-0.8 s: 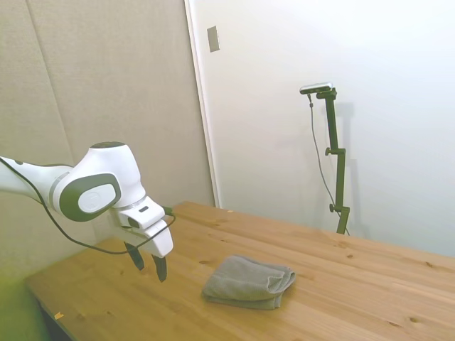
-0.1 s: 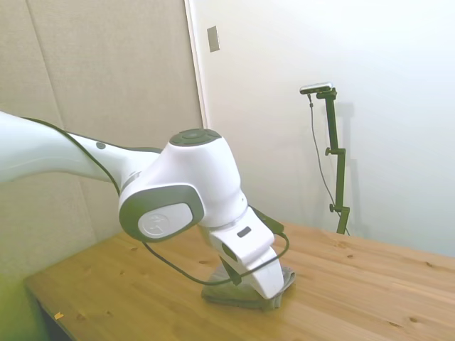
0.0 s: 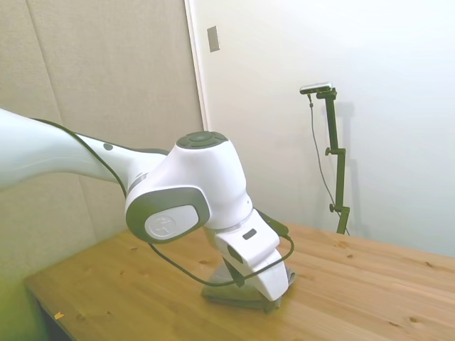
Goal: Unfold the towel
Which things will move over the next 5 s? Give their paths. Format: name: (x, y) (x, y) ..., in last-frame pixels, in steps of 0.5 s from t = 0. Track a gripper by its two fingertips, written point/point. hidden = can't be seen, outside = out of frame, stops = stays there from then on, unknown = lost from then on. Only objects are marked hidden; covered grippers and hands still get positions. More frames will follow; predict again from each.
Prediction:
gray towel: (248, 283) (248, 283) (248, 283) (248, 283) (248, 283) (248, 283) (249, 281) (244, 274) (237, 274) (230, 275) (226, 279)
gripper: (269, 309)/(244, 284) (295, 313)/(269, 285) (280, 305)/(254, 278) (283, 314)/(257, 286) (276, 303)/(255, 282) (264, 293)/(256, 285) (264, 277)/(264, 276) (233, 240)/(233, 240) (200, 237)/(200, 237) (175, 244)/(175, 244) (165, 255)/(165, 255)

